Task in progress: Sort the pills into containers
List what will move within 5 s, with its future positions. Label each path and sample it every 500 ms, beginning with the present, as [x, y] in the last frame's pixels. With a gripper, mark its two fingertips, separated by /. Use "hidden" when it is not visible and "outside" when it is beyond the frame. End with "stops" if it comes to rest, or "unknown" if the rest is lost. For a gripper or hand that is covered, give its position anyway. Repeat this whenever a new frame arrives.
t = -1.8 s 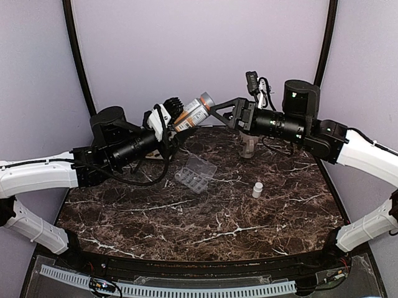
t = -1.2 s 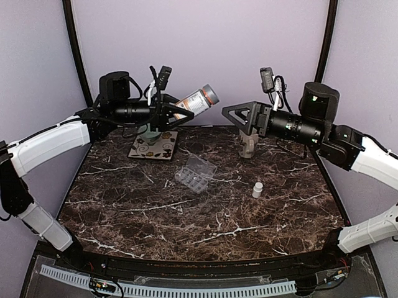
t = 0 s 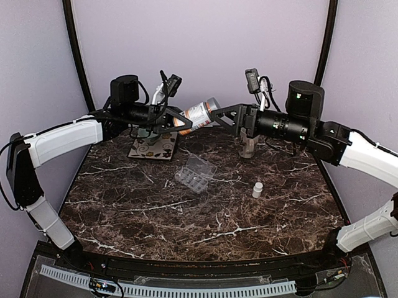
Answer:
orange and white pill bottle with grey cap: [197, 116] [196, 116] [195, 116] [195, 116] [195, 113] [197, 108] [198, 104] [198, 107] [195, 103] [202, 108] [202, 110]
robot's left gripper: [196, 125]/[190, 125] [196, 125]/[190, 126] [196, 125]/[190, 126] [196, 125]/[190, 126] [196, 122]/[190, 123] [198, 116]/[196, 121] [193, 110]/[198, 120] [187, 106]/[200, 121] [184, 101]/[199, 115] [192, 105]/[206, 120] [174, 96]/[189, 109]
robot's right gripper: [212, 114]/[225, 112] [210, 108]/[222, 107] [208, 110]/[219, 109] [210, 108]/[218, 108] [209, 105]/[216, 105] [211, 97]/[217, 99] [207, 91]/[213, 95] [204, 92]/[211, 97] [204, 89]/[210, 94] [202, 100]/[214, 108] [218, 100]/[228, 107]

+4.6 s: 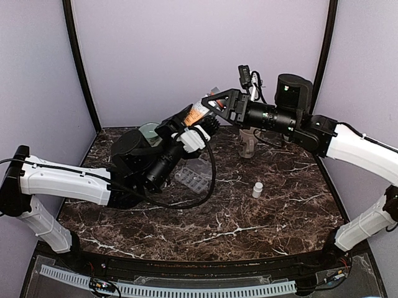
orange and white pill bottle with grey cap: [204, 109] [202, 110] [199, 111] [197, 113] [197, 116] [197, 116] [197, 116] [197, 113] [196, 111] [193, 117] [192, 119]
robot's left gripper: [192, 105]/[206, 120] [172, 95]/[187, 108] [185, 91]/[190, 102] [195, 121]/[193, 125] [197, 124]/[193, 127] [198, 123]/[193, 126] [198, 124]/[193, 126] [198, 124]/[193, 127] [198, 114]/[199, 123] [189, 120]/[198, 134] [188, 119]/[198, 133]
robot's right gripper: [203, 100]/[215, 109] [219, 100]/[229, 106] [219, 107]/[231, 107] [218, 109]/[230, 108] [213, 107]/[225, 106] [208, 109]/[218, 107] [208, 108]/[216, 108] [208, 107]/[215, 107] [206, 96]/[213, 98] [198, 105]/[206, 109] [198, 105]/[206, 109]

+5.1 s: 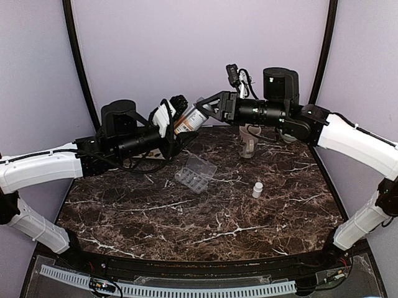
orange and white pill bottle with grey cap: [192, 119] [201, 125] [210, 130] [239, 141] [270, 154] [277, 163] [275, 166] stops
robot's left gripper: [188, 118]/[199, 134] [190, 116]/[205, 140] [179, 115]/[197, 141] [177, 122]/[195, 146] [177, 127]/[195, 151] [177, 130]/[195, 153] [177, 131]/[194, 154] [177, 133]/[194, 155] [177, 133]/[194, 155] [172, 130]/[193, 152] [167, 131]/[189, 148]
robot's right gripper: [198, 106]/[207, 109] [198, 111]/[208, 115] [210, 116]/[222, 118] [246, 125]/[260, 125] [270, 145]/[284, 144] [273, 156]/[286, 156] [272, 159]/[284, 159] [270, 159]/[285, 158] [270, 152]/[289, 153] [281, 124]/[304, 132] [276, 132]/[294, 137]

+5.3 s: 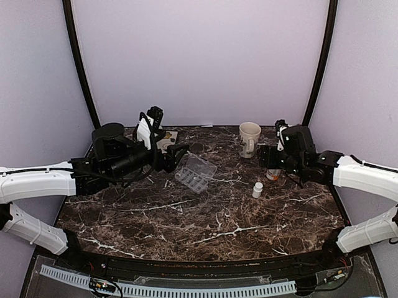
small white pill bottle: [257, 190] [257, 190] [257, 190] [257, 190] [257, 190] [257, 190] [257, 190] [258, 187] [247, 161] [225, 143] [207, 141]
robot's left gripper: [165, 131]/[187, 145] [167, 139]/[189, 152] [168, 141]/[190, 154] [167, 142]/[188, 155] [166, 143]/[188, 155] [165, 143]/[187, 154] [165, 143]/[186, 154] [164, 143]/[186, 153] [172, 144]/[188, 149] [186, 144]/[190, 143] [189, 144]/[190, 142]
robot's right gripper: [259, 151]/[278, 152] [252, 169]/[271, 170] [250, 178]/[266, 179] [252, 180]/[266, 181] [253, 184]/[266, 184] [254, 184]/[265, 184] [254, 186]/[263, 186] [256, 184]/[263, 184] [248, 154]/[255, 155] [228, 138]/[233, 140] [211, 137]/[215, 139]

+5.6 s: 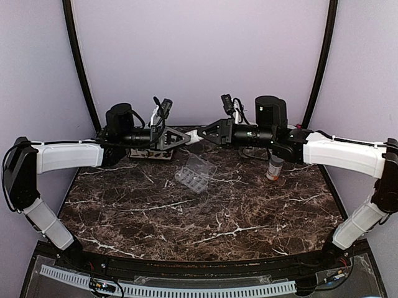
small white pill bottle: [193, 137] [190, 135] [187, 135] [183, 141] [181, 144] [180, 144] [179, 138] [177, 130] [174, 130] [173, 133] [174, 134]
robot's left gripper: [190, 141]/[189, 139] [188, 140]/[186, 139] [185, 139]/[183, 138] [182, 145]/[178, 143] [178, 148]/[173, 145] [178, 150]/[173, 145] [174, 141]/[168, 139] [176, 136]/[173, 137] [170, 132]/[170, 136] [169, 134]/[169, 139] [171, 135]/[170, 141]
robot's right gripper: [198, 133]/[202, 135] [195, 130]/[197, 133] [193, 130]/[195, 132] [190, 140]/[193, 137] [185, 148]/[189, 140] [185, 151]/[190, 142] [194, 156]/[206, 139] [200, 150]/[217, 133] [214, 127]/[223, 130] [198, 127]/[203, 138] [189, 120]/[193, 132]

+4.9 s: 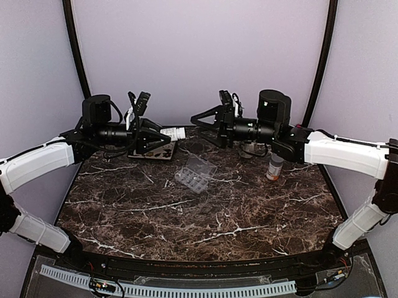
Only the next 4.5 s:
small white pill bottle: [173, 133] [175, 135] [175, 134] [175, 133] [176, 132] [176, 128] [175, 124] [174, 122] [172, 119] [170, 116]
robot's left gripper: [170, 135]/[169, 140] [172, 136]/[171, 141] [172, 135]/[171, 141] [172, 136]/[171, 141] [175, 133]/[172, 137] [175, 131]/[170, 132] [174, 127]/[168, 128] [173, 127]/[166, 128] [171, 125]/[165, 126] [171, 120]/[165, 122]
robot's right gripper: [191, 120]/[195, 132] [184, 126]/[188, 137] [180, 129]/[183, 138] [180, 131]/[182, 136] [183, 131]/[185, 132] [184, 130]/[185, 127] [182, 126]/[184, 123] [181, 122]/[183, 120] [179, 118]/[181, 116] [177, 112]/[180, 110]

